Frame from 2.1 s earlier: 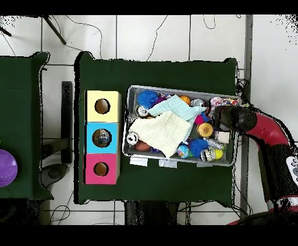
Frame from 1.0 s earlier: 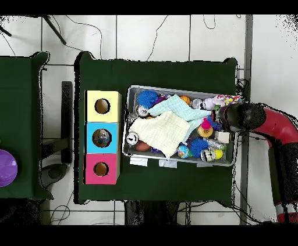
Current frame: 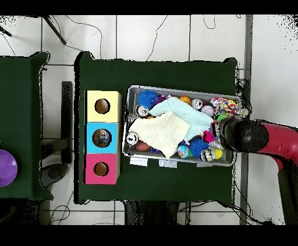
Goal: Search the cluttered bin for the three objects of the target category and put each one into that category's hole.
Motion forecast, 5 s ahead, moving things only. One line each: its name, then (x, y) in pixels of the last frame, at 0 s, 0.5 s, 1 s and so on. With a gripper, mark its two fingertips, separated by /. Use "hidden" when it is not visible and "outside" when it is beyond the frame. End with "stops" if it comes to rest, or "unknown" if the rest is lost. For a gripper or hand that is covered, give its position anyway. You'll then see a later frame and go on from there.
light blue cloth: (183, 116) (179, 115) (177, 115) (177, 115) (175, 113) stops
multicolored pom-pom toy: (214, 128) (205, 132) (200, 137) (201, 139) (198, 135) (195, 132) (195, 132) (195, 132) (195, 132) (194, 130) (193, 130)
toy hamburger: (205, 130) (205, 130) (206, 129) (206, 129) (206, 129) (206, 129) (206, 128) (206, 128) (206, 127) (206, 124) (205, 124)
gripper: (221, 125)/(221, 125) (211, 128)/(211, 128) (207, 134)/(207, 134) (208, 137)/(208, 137) (204, 138)/(213, 136) (203, 138)/(213, 136) (206, 140)/(215, 139) (206, 136)/(215, 135) (202, 135)/(210, 134) (202, 131)/(210, 130) (201, 131)/(209, 129)

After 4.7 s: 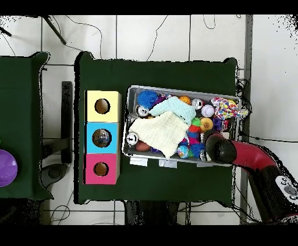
multicolored pom-pom toy: (194, 130) (192, 130) (189, 130) stops
toy hamburger: (206, 124) (204, 123) (201, 122) stops
gripper: (201, 131)/(210, 130) (200, 131)/(208, 129) (194, 130)/(203, 129) (194, 132)/(202, 131) (192, 132)/(201, 132) (193, 132)/(202, 132) (196, 135)/(205, 135) (191, 132)/(200, 133) (172, 134)/(181, 134) (161, 137)/(170, 137) (157, 144)/(166, 144)

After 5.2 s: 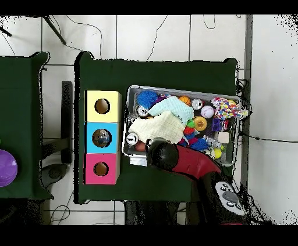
light blue cloth: (172, 110) (172, 110) (172, 110) (172, 110) (172, 110) (173, 110) (175, 109) (175, 109) (176, 109) (177, 108) (179, 107)
pale yellow cloth: (160, 132) (160, 132) (160, 132) (159, 131) (159, 130) (161, 130) (165, 129) (166, 129) (167, 129) (169, 129) (170, 128)
multicolored pom-pom toy: (189, 130) (189, 130) (189, 130) (189, 130) (189, 130) (190, 130) (194, 130) (195, 130) (197, 129) (198, 129) (199, 128)
toy hamburger: (200, 123) (200, 123) (200, 123) (200, 123) (200, 123) (200, 123) (203, 123) (203, 123) (204, 123) (206, 123) (207, 123)
gripper: (155, 143)/(164, 143) (144, 139)/(153, 139) (145, 141)/(154, 142) (142, 138)/(151, 139) (142, 136)/(150, 137) (145, 136)/(153, 138) (151, 133)/(159, 136) (152, 133)/(160, 135) (155, 133)/(162, 135) (159, 131)/(167, 134) (161, 131)/(169, 133)

